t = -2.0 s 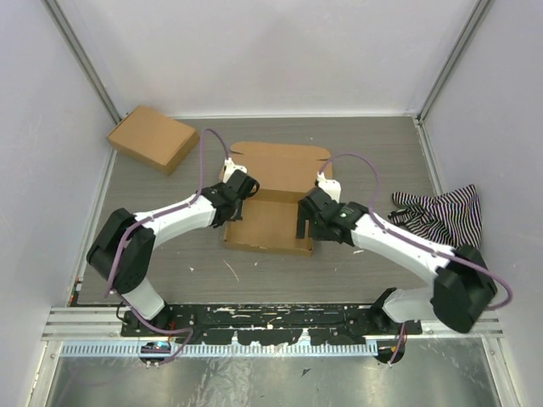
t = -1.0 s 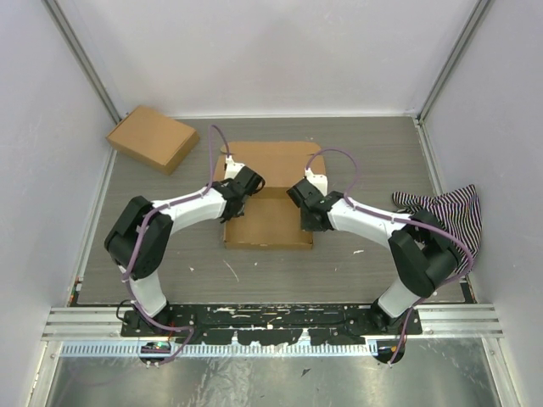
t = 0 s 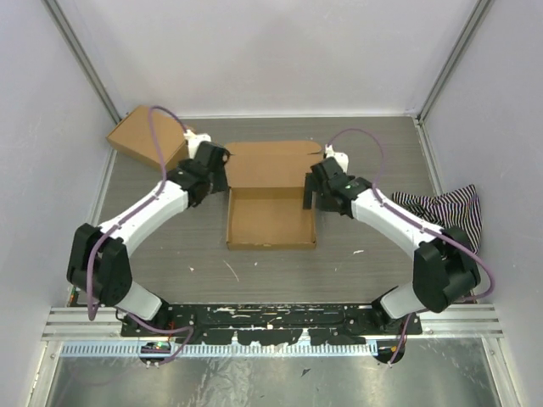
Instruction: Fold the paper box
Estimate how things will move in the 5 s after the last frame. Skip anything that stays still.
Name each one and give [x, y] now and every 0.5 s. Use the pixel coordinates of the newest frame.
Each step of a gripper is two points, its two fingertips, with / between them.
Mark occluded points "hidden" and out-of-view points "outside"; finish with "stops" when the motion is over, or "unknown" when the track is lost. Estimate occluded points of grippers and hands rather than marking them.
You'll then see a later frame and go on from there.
brown cardboard box: [271, 194] [271, 194] [271, 194] [271, 194] [270, 195] [270, 197] [270, 194] [270, 183] [272, 179] [276, 179] [281, 181]
robot's left gripper: [197, 186]/[219, 183] [205, 187]/[221, 179] [213, 181]/[225, 174] [219, 172]/[230, 166] [232, 169]/[244, 166] [235, 170]/[236, 170] [228, 169]/[228, 169] [228, 160]/[228, 160] [230, 158]/[230, 158] [214, 141]/[232, 141] [213, 126]/[231, 127]
robot's right gripper: [311, 203]/[339, 205] [323, 175]/[343, 184] [312, 168]/[320, 173] [305, 166]/[312, 168] [299, 169]/[306, 170] [298, 170]/[307, 170] [310, 163]/[323, 164] [311, 148]/[324, 149] [319, 145]/[320, 146] [328, 147]/[328, 147] [328, 144]/[329, 144]

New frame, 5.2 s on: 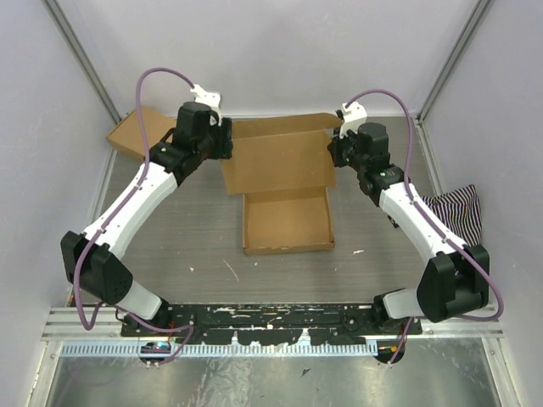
brown cardboard box: [283, 182] [283, 183] [283, 184] [284, 186] [283, 182] [282, 180] [283, 177] [287, 161] [285, 165] [282, 180] [280, 189]
robot's left gripper: [212, 143]/[231, 145] [211, 151]/[232, 154] [220, 144]/[235, 146] [233, 148]/[233, 148] [230, 151]/[230, 151] [232, 146]/[232, 146] [235, 147]/[235, 147] [241, 125]/[241, 125] [243, 134]/[243, 134] [241, 151]/[243, 151] [216, 185]/[231, 185]
robot's right gripper: [329, 146]/[330, 146] [331, 146]/[331, 146] [331, 149]/[331, 149] [331, 149]/[332, 148] [331, 152]/[343, 150] [333, 144]/[342, 142] [329, 147]/[329, 147] [331, 130]/[331, 130] [327, 142]/[327, 142] [327, 157]/[329, 157] [318, 200]/[336, 198]

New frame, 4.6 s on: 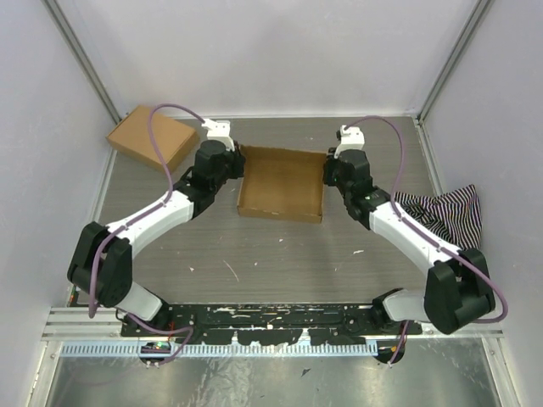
brown cardboard box: [282, 183] [280, 190] [280, 192] [280, 194] [276, 185] stops
robot's left gripper: [239, 158]/[244, 158] [211, 192]/[227, 192] [223, 184]/[246, 184] [234, 186]/[250, 186] [234, 182]/[251, 182] [205, 172]/[230, 167] [205, 203]/[229, 199] [208, 208]/[233, 205] [214, 212]/[237, 209] [220, 213]/[243, 211] [224, 216]/[245, 214]
robot's right gripper: [324, 165]/[329, 165] [319, 204]/[337, 202] [315, 197]/[337, 200] [308, 192]/[322, 195] [303, 177]/[316, 179] [314, 157]/[332, 160] [312, 200]/[337, 204] [312, 199]/[338, 202] [307, 202]/[333, 203] [306, 204]/[332, 205] [304, 207]/[330, 208]

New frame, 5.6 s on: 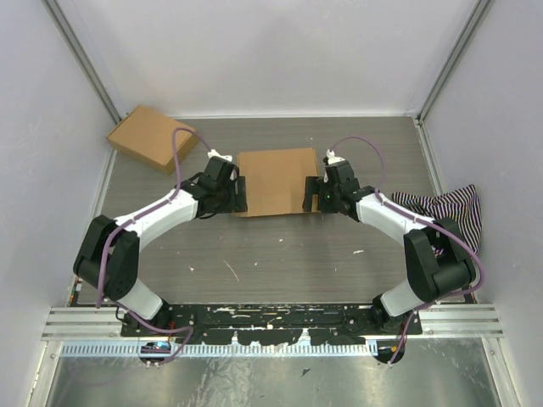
brown cardboard box: [278, 183] [278, 183] [278, 183] [277, 183] [276, 187] [275, 191] stops
robot's left gripper: [225, 208]/[246, 207] [230, 210]/[251, 210] [238, 212]/[252, 212] [237, 210]/[250, 210] [233, 215]/[246, 215] [231, 220]/[244, 221] stops
robot's right gripper: [304, 206]/[329, 207] [303, 206]/[327, 207] [302, 209]/[320, 209] [305, 208]/[319, 208] [302, 212]/[317, 213] [302, 218]/[317, 219] [301, 217]/[316, 220] [301, 217]/[315, 220] [300, 214]/[316, 217] [300, 215]/[315, 218] [302, 219]/[318, 221]

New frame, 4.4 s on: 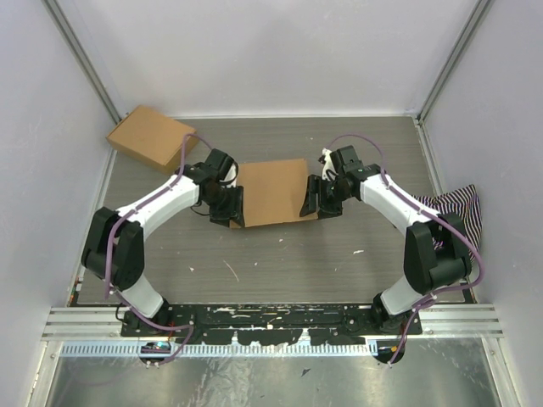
brown cardboard box: [272, 193] [275, 192] [273, 192] [273, 192] [278, 190] [284, 185] [281, 182] [268, 179] [269, 178] [272, 178] [275, 177]
robot's left gripper: [231, 225]/[244, 225] [234, 225]/[246, 224] [224, 203]/[240, 202] [254, 184]/[266, 183] [268, 190]/[277, 189] [276, 190]/[283, 189] [276, 189]/[283, 190] [255, 187]/[273, 188] [220, 211]/[241, 209] [229, 207]/[249, 204] [235, 200]/[254, 197]
robot's right gripper: [300, 215]/[315, 218] [302, 219]/[317, 222] [306, 210]/[320, 210] [311, 223]/[311, 223] [306, 215]/[306, 215] [285, 212]/[285, 212] [273, 211]/[273, 211] [271, 197]/[276, 197] [294, 157]/[315, 159] [288, 173]/[301, 173] [304, 183]/[315, 185]

